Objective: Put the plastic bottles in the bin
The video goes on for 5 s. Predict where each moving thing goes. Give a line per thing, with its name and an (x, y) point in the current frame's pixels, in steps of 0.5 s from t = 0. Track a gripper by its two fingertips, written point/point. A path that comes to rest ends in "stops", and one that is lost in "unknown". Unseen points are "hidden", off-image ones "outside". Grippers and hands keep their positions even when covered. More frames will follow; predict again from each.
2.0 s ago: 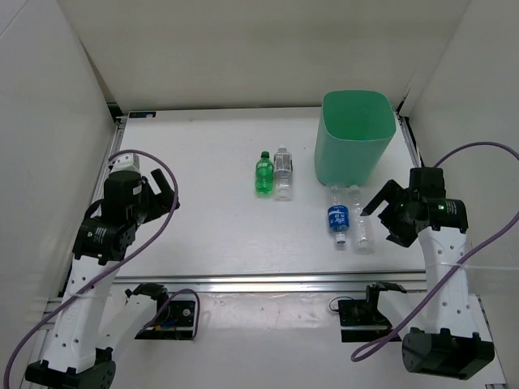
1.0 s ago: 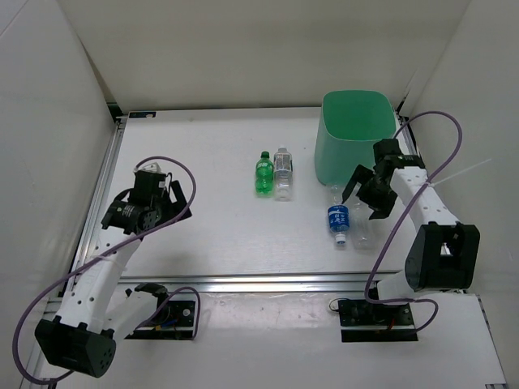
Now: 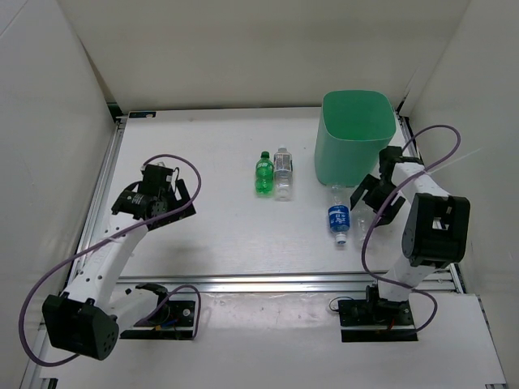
clear unlabelled bottle: (362, 220) (374, 225) (404, 136) (363, 136) hidden hidden hidden hidden hidden hidden hidden
blue-label bottle: (338, 216) (340, 216) (340, 216) (340, 216) (340, 216) (339, 216) (338, 216) (349, 176) (368, 83) (359, 117) hidden
robot's left gripper: (164, 222)/(191, 212) (170, 223)/(196, 212) (173, 221)/(199, 211) (171, 214)/(197, 204) (172, 209)/(198, 200) (176, 207)/(202, 198) (175, 212)/(201, 203) (174, 214)/(200, 205) (174, 213)/(201, 204) (190, 192)/(214, 181) (239, 160)/(258, 150)
robot's right gripper: (354, 211)/(376, 226) (366, 225)/(382, 237) (405, 110)/(420, 129) (361, 86)/(380, 106) (361, 114)/(386, 132) (330, 209)/(358, 216) (327, 217)/(349, 221) (334, 207)/(347, 209) (364, 72)/(378, 78) (349, 93)/(377, 105) (368, 122)/(398, 137)

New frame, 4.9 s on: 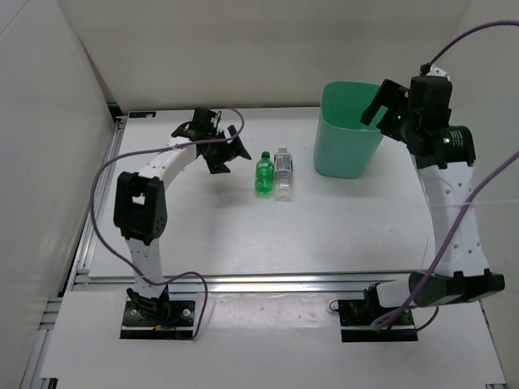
green bottle: (264, 173) (264, 173) (259, 174) (253, 176) (250, 148) (267, 103) (299, 86) (307, 85) (305, 86) (302, 87) (299, 85)
robot's left gripper: (230, 170)/(250, 158) (249, 153)/(270, 149) (245, 169)/(265, 166) (250, 168)/(263, 166) (246, 151)/(258, 146) (257, 92)/(266, 82) (299, 71)/(306, 62) (300, 70)/(310, 65) (298, 71)/(309, 69) (294, 73)/(307, 72) (291, 70)/(304, 68)
robot's right gripper: (366, 114)/(396, 128) (372, 127)/(404, 141) (378, 133)/(410, 146) (380, 133)/(413, 147) (381, 131)/(412, 147) (383, 116)/(412, 136) (397, 125)/(410, 153) (387, 119)/(397, 147) (384, 124)/(393, 151) (377, 132)/(382, 146) (380, 144)/(380, 144)

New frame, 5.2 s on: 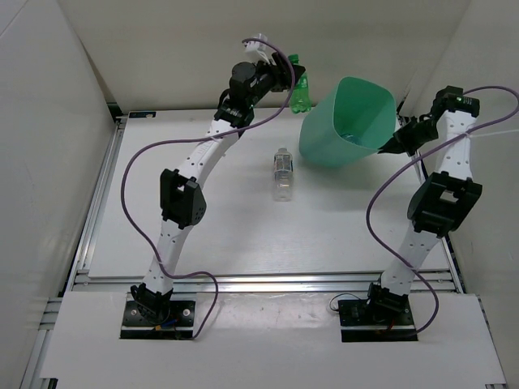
green bin: (348, 123) (351, 140) (353, 152) (349, 157) (348, 163) stops
blue-label bottle: (347, 141) (351, 159) (353, 172) (350, 176) stops
green bottle: (298, 83) (297, 76) (295, 72) (294, 78) (291, 76) (300, 76) (328, 110) (338, 152) (337, 160) stops
robot's left gripper: (290, 69)/(303, 68) (287, 57)/(301, 56) (286, 57)/(300, 56) (285, 61)/(299, 59) (281, 58)/(295, 56) (292, 57)/(306, 56) (338, 79)/(351, 82) (309, 100)/(330, 104) (256, 121)/(271, 114) (270, 165)/(287, 158) (276, 177)/(295, 173)
robot's right gripper: (379, 152)/(379, 152) (385, 163)/(385, 163) (386, 184)/(386, 184) (385, 186)/(386, 187) (379, 182)/(390, 196) (375, 154)/(394, 179) (384, 126)/(403, 150) (383, 125)/(401, 150) (380, 125)/(397, 149) stops

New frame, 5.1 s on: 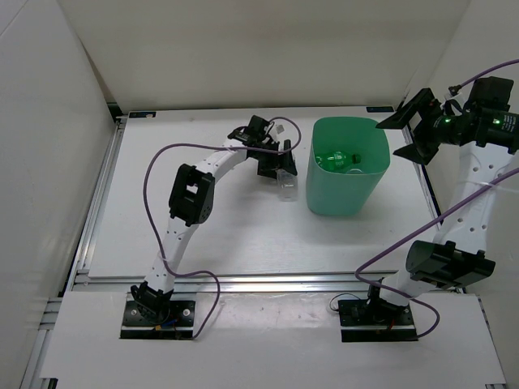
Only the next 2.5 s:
clear white-label bottle: (286, 174) (265, 159) (287, 106) (325, 113) (337, 158) (335, 159)
robot's left gripper: (278, 178)/(296, 174) (264, 174)/(280, 170) (271, 88)/(284, 86) (341, 117)/(354, 122) (315, 126)/(332, 128) (181, 117)/(214, 112)
robot's right gripper: (378, 126)/(394, 151) (377, 127)/(393, 152) (377, 127)/(392, 152) (377, 130)/(393, 155) (399, 119)/(420, 144) (401, 119)/(423, 145)

